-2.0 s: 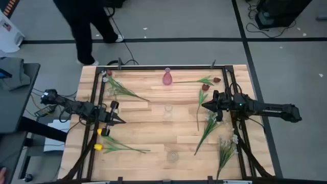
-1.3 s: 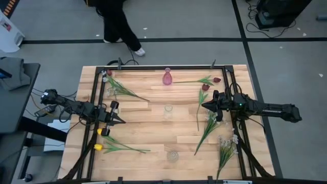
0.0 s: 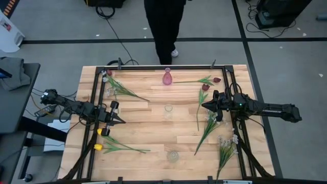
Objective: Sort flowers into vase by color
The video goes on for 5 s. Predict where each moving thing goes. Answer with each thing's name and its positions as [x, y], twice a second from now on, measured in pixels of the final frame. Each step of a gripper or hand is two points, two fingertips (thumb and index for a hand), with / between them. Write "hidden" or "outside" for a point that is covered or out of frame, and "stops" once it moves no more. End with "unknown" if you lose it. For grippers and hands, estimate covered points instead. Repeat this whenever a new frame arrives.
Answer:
robot's left gripper: [125, 123]/[125, 124] [125, 123]/[125, 124] [125, 123]/[125, 124] [125, 123]/[125, 124] [125, 123]/[125, 124] [125, 123]/[125, 124] [126, 121]/[126, 121] [126, 121]/[125, 121] [125, 120]/[125, 121] [126, 118]/[126, 119] [127, 113]/[127, 114]

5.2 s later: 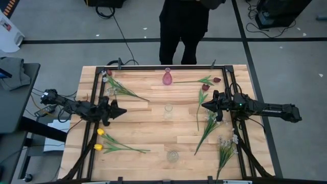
robot's left gripper: [127, 111]/[127, 112] [127, 111]/[127, 111] [127, 111]/[127, 111] [126, 107]/[126, 107] [121, 95]/[121, 95] [122, 89]/[122, 89] [135, 89]/[135, 89] [155, 91]/[157, 94] [154, 99]/[160, 97] [145, 110]/[152, 108] [130, 141]/[139, 139]
robot's right gripper: [202, 105]/[202, 104] [202, 105]/[202, 104] [202, 105]/[202, 104] [207, 95]/[207, 94] [215, 88]/[214, 88] [209, 80]/[209, 79] [204, 83]/[205, 82] [216, 99]/[218, 96] [212, 100]/[214, 96] [208, 94]/[212, 89] [207, 91]/[211, 85]

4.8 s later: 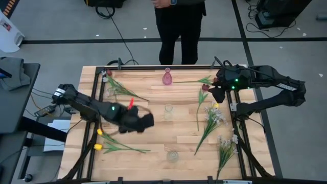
yellow tulip: [117, 149] [117, 149] [117, 149] [117, 149] [117, 149] [117, 149] [119, 150] [118, 151] [114, 157] [113, 159] [126, 147]
human hand: [155, 0]/[151, 1] outside outside [244, 0]/[237, 1] [272, 1]/[257, 12] [305, 7]/[287, 20] [314, 27]/[295, 38] [316, 40]/[295, 49] outside outside outside
robot's left gripper: [140, 129]/[148, 127] [120, 143]/[130, 143] [114, 137]/[114, 147] [114, 151]/[111, 161] [115, 143]/[114, 153] [117, 145]/[116, 154] [117, 148]/[116, 154] [117, 147]/[117, 152] [112, 155]/[112, 155] [111, 160]/[112, 160] [123, 149]/[123, 150]
robot's right gripper: [208, 91]/[212, 85] [205, 92]/[209, 86] [202, 95]/[206, 91] [196, 99]/[200, 95] [193, 101]/[197, 97] [192, 106]/[195, 102] [193, 109]/[195, 105] [194, 109]/[196, 105] [197, 105]/[199, 100] [197, 106]/[199, 99] [197, 108]/[199, 101]

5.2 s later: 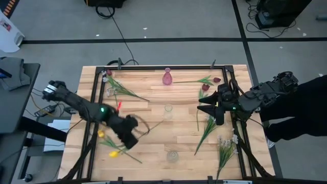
yellow tulip: [132, 142] [153, 128] [169, 107] [176, 101] [178, 100] [179, 98] [180, 100] [179, 101] [179, 102] [180, 100] [181, 95]
robot's left gripper: [135, 142]/[135, 142] [158, 126]/[158, 125] [174, 98]/[174, 98] [182, 95]/[182, 95] [183, 94]/[182, 94] [182, 89]/[182, 89] [183, 95]/[183, 94] [183, 96]/[183, 95] [183, 96]/[183, 96] [183, 96]/[183, 94] [181, 98]/[179, 90]
robot's right gripper: [198, 109]/[199, 102] [200, 111]/[201, 102] [199, 92]/[202, 83] [185, 98]/[188, 88] [190, 93]/[194, 83] [184, 95]/[188, 86] [182, 96]/[185, 86] [181, 96]/[184, 88] [182, 94]/[183, 92] [182, 93]/[182, 93] [184, 91]/[184, 91]

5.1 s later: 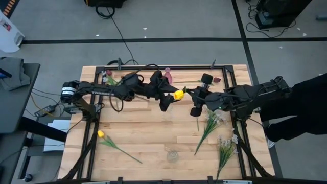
yellow tulip: [181, 94] [200, 80] [204, 68] [197, 61] [191, 67] [184, 73] [181, 68] [180, 61] [178, 54] [179, 49] [180, 46]
robot's left gripper: [180, 99]/[178, 91] [179, 88]/[179, 84] [150, 74]/[154, 75] [126, 76]/[132, 81] [129, 81]/[134, 87] [132, 79]/[137, 85] [136, 79]/[141, 84] [139, 82]/[143, 86] stops
robot's right gripper: [186, 90]/[186, 89] [200, 79]/[200, 78] [202, 80]/[202, 80] [186, 73]/[186, 72] [173, 77]/[173, 77] [177, 83]/[177, 83] [177, 87]/[177, 87] [180, 63]/[180, 62] [174, 59]/[174, 58] [175, 52]/[175, 52] [175, 55]/[175, 54]

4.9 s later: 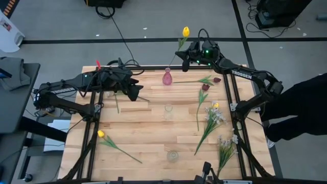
yellow tulip: [180, 44] [177, 51] [175, 55] [175, 62] [172, 64] stops
human hand: outside outside outside outside outside outside outside outside [287, 33]/[285, 39] [272, 3]/[268, 10] [277, 13]/[274, 20]
robot's left gripper: [139, 81]/[143, 87] [138, 81]/[143, 86] [139, 81]/[143, 86] [139, 81]/[143, 86] [139, 81]/[143, 86] [139, 81]/[143, 86] [139, 81]/[143, 86] [138, 80]/[143, 86] [138, 80]/[142, 85] [135, 89]/[140, 91] [127, 120]/[134, 119]
robot's right gripper: [175, 54]/[175, 53] [174, 59]/[174, 58] [173, 61]/[173, 61] [172, 61]/[173, 59] [167, 64]/[169, 60] [168, 64]/[171, 58] [166, 65]/[170, 55] [167, 61]/[172, 51] [168, 55]/[172, 45] [179, 42]/[184, 30] [195, 40]/[201, 29]

